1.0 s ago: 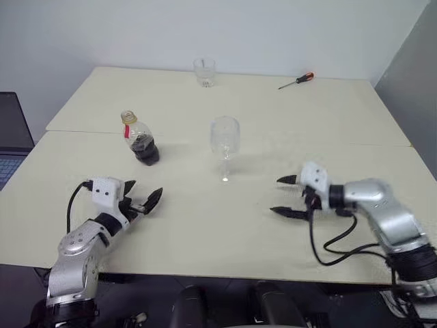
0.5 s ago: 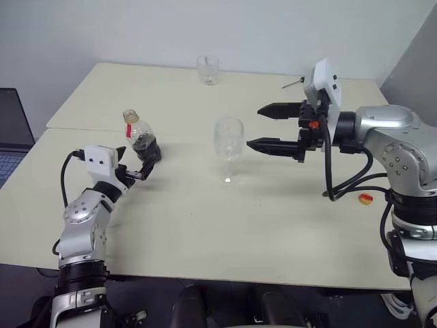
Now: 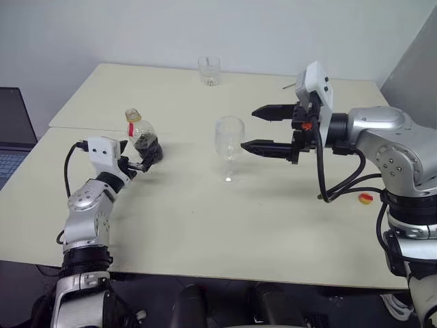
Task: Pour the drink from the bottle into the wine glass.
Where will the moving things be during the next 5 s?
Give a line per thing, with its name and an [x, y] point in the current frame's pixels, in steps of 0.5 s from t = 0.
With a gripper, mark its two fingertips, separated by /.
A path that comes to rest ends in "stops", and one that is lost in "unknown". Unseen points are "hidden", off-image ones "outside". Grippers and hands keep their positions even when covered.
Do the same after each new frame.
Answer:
plastic cola bottle: [143, 139] [144, 139] [147, 138] [167, 115] [187, 96] [189, 99] [195, 96] [198, 95] stops
left gripper: [128, 140]/[156, 147] [133, 138]/[159, 144] [141, 133]/[165, 138] [160, 109]/[182, 118] [179, 86]/[196, 105] [185, 89]/[195, 109] [199, 83]/[200, 105] [206, 83]/[201, 105] [209, 81]/[200, 102] [209, 80]/[199, 101] [207, 79]/[197, 100]
right gripper: [251, 114]/[240, 145] [252, 114]/[240, 146] [256, 115]/[243, 147] [277, 124]/[260, 155] [285, 141]/[262, 166] [277, 148]/[252, 169] stops

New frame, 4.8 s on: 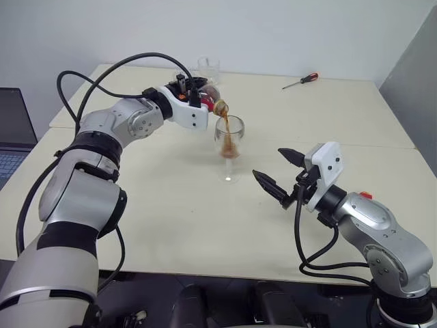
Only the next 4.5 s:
plastic cola bottle: [198, 92] [197, 91] [197, 90] [197, 90] [196, 93] [162, 104] [141, 124] [142, 134] stops
left gripper: [208, 79]/[197, 100] [206, 79]/[196, 100] [205, 78]/[195, 99] [205, 77]/[195, 99] [195, 82]/[198, 102] [153, 98]/[172, 106] [130, 116]/[157, 118] [131, 128]/[161, 132] [133, 146]/[161, 150] [132, 158]/[159, 161]
right gripper: [277, 150]/[253, 170] [277, 151]/[252, 172] [276, 153]/[251, 174] [276, 153]/[251, 175] [275, 153]/[251, 176] [259, 132]/[237, 160] [245, 120]/[224, 151] [243, 121]/[223, 153] [242, 125]/[223, 156] [246, 128]/[227, 159]

